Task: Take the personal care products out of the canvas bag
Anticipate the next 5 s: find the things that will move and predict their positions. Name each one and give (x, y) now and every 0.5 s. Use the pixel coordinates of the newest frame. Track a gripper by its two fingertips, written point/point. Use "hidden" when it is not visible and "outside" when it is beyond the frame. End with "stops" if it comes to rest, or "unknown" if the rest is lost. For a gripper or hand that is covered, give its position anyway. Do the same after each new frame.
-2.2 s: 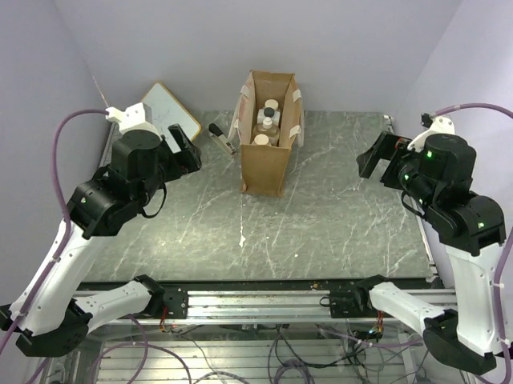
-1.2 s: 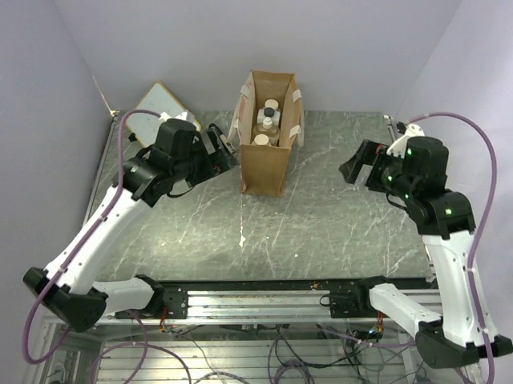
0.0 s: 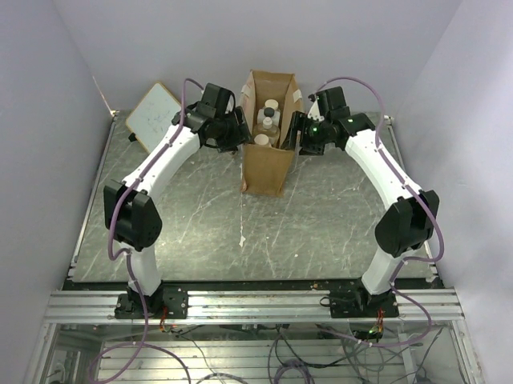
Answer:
brown canvas bag: (268, 134) (268, 138) (268, 166) (271, 185) stops
cream round bottle: (261, 149) (261, 154) (263, 183) (263, 200) (263, 200) (263, 200) (263, 200) (262, 200) (261, 200) (261, 200) hidden
cream round bottle: hidden (268, 169) (268, 200) (268, 219) stops
white bottle with dark cap: (268, 123) (267, 127) (268, 154) (269, 170) (269, 170) (269, 170) hidden hidden hidden hidden hidden
pale green bottle: (270, 114) (269, 118) (270, 143) (272, 158) (272, 158) (272, 158) hidden hidden (272, 158) stops
clear amber soap bottle: (266, 134) (266, 139) (267, 168) (268, 187) (268, 187) (268, 187) hidden hidden hidden hidden hidden
robot's left gripper: (238, 149)/(254, 143) (253, 159)/(253, 159) (254, 191)/(254, 191) (254, 221)/(254, 221) (252, 227)/(252, 227) (253, 228)/(253, 228) (252, 227)/(252, 227) (251, 225)/(251, 225) (248, 223)/(248, 223) stops
robot's right gripper: (281, 149)/(298, 153) (281, 161)/(282, 161) (284, 194)/(285, 194) (286, 225)/(287, 225) (286, 231)/(291, 231) (288, 188)/(305, 185) (261, 190)/(279, 184) (254, 205)/(278, 194) (251, 210)/(274, 201) stops

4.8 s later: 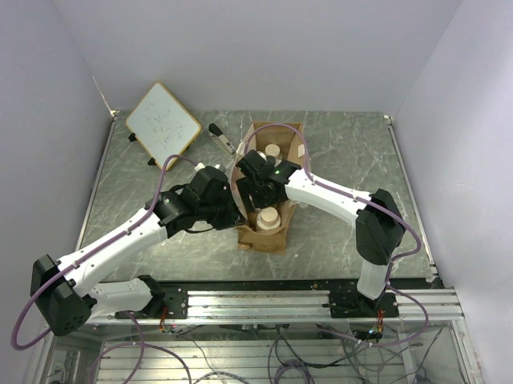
cream round bottle: hidden (259, 200) (275, 172) (307, 134) (334, 143) (344, 149) stops
robot's left gripper: (246, 223)/(246, 223) (246, 223)/(246, 223) (246, 223)/(246, 223) (247, 221)/(247, 221) (248, 221)/(248, 221) (250, 220)/(250, 220) (250, 220)/(251, 220) (243, 225)/(252, 223) (243, 228)/(253, 225) (244, 234)/(255, 232) (246, 242)/(256, 241)
robot's right gripper: (251, 209)/(270, 202) (249, 198)/(270, 193) (263, 174)/(282, 177) (307, 122)/(327, 129) (342, 130)/(364, 134) (334, 149)/(353, 152) (333, 146)/(354, 149) (339, 150)/(366, 158) (279, 170)/(301, 167) (266, 229)/(276, 228) (258, 230)/(280, 227)

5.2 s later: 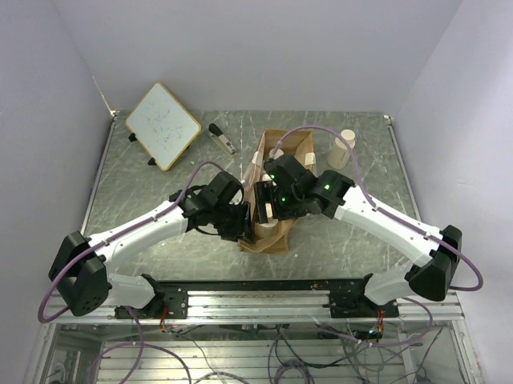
cream round bottle: (268, 221) (267, 221) (267, 221) (266, 220) (268, 212) (269, 204) (274, 182) (290, 153) (316, 151) (347, 162) (353, 171)
robot's left gripper: (245, 242)/(255, 242) (245, 241)/(254, 241) (240, 243)/(250, 242) (242, 239)/(252, 238) (240, 237)/(255, 236) (238, 233)/(258, 232) (235, 230)/(257, 229) (229, 218)/(253, 219) (226, 205)/(250, 210) (221, 197)/(245, 201) (216, 190)/(241, 191)
robot's right gripper: (257, 219)/(281, 215) (258, 215)/(280, 209) (255, 221)/(282, 213) (256, 225)/(279, 218) (259, 221)/(279, 216) (261, 198)/(281, 200) (266, 179)/(285, 185) (287, 145)/(304, 156) (311, 138)/(329, 151) (344, 152)/(367, 164) (346, 173)/(367, 179)

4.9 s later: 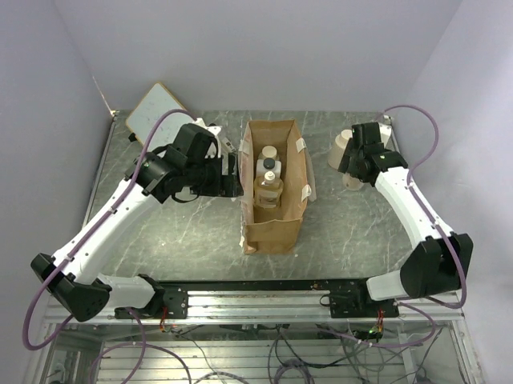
robot's left gripper: (217, 191)/(242, 192) (212, 190)/(238, 189) (212, 187)/(238, 186) (215, 192)/(241, 192) (228, 200)/(251, 200) (219, 191)/(243, 192) (210, 188)/(236, 189) (210, 186)/(236, 187) (210, 186)/(235, 187) stops
robot's right gripper: (347, 168)/(368, 175) (338, 170)/(358, 174) (337, 168)/(356, 172) (338, 164)/(366, 171) (295, 155)/(327, 154) (255, 162)/(286, 161) (257, 164)/(286, 164) (255, 170)/(284, 170) (256, 174)/(282, 174) (258, 173)/(280, 173) (257, 162)/(280, 164)

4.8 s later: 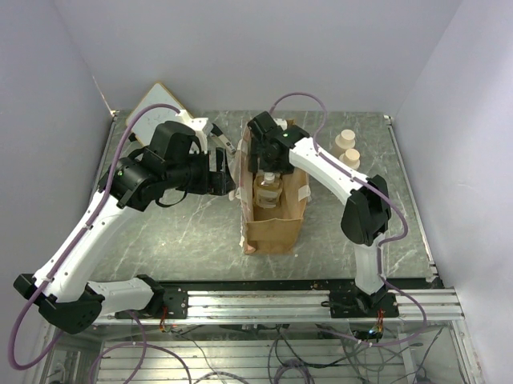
white bottle with dark cap: (268, 170) (273, 159) (298, 141) (333, 148) (347, 173) (348, 184) (350, 184) stops
robot's left gripper: (208, 183)/(234, 185) (209, 184)/(235, 186) (215, 190)/(239, 193) (214, 190)/(238, 193) (212, 182)/(237, 185) (218, 180)/(244, 181) (220, 176)/(245, 176) (217, 174)/(242, 174) (207, 193)/(231, 194) (210, 193)/(234, 194) (210, 180)/(235, 177)
robot's right gripper: (257, 171)/(280, 172) (262, 150)/(285, 156) (293, 129)/(310, 145) (344, 129)/(365, 143) (341, 175)/(367, 178) (336, 181)/(358, 179) (345, 184)/(366, 183) (345, 181)/(369, 181) (351, 177)/(381, 180) (329, 151)/(356, 160) (266, 149)/(285, 150)

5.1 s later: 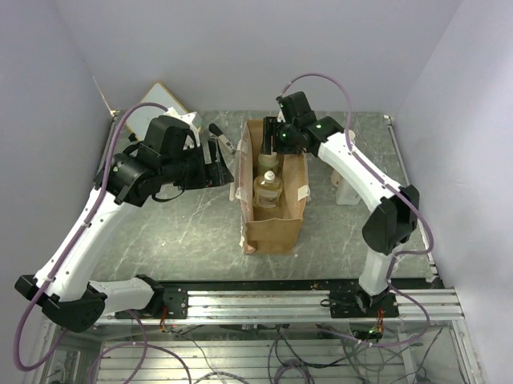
pale green bottle: (269, 160) (269, 160) (269, 160) (269, 159) (270, 153) (302, 143) (343, 169) (358, 201) (357, 213) stops
robot's left gripper: (207, 181)/(232, 178) (197, 180)/(224, 175) (196, 174)/(224, 170) (201, 180)/(227, 175) (203, 173)/(230, 170) (218, 170)/(243, 167) (227, 169)/(251, 167) (226, 166)/(250, 165) (221, 167)/(245, 166) (218, 175)/(243, 172) (219, 174)/(243, 172)
robot's right gripper: (262, 152)/(279, 152) (258, 159)/(285, 158) (258, 162)/(282, 161) (258, 161)/(276, 160) (260, 150)/(280, 150) (296, 130)/(311, 140) (352, 144)/(370, 155) (357, 195)/(378, 204) (353, 194)/(373, 202) (349, 200)/(376, 207) (355, 183)/(384, 194)

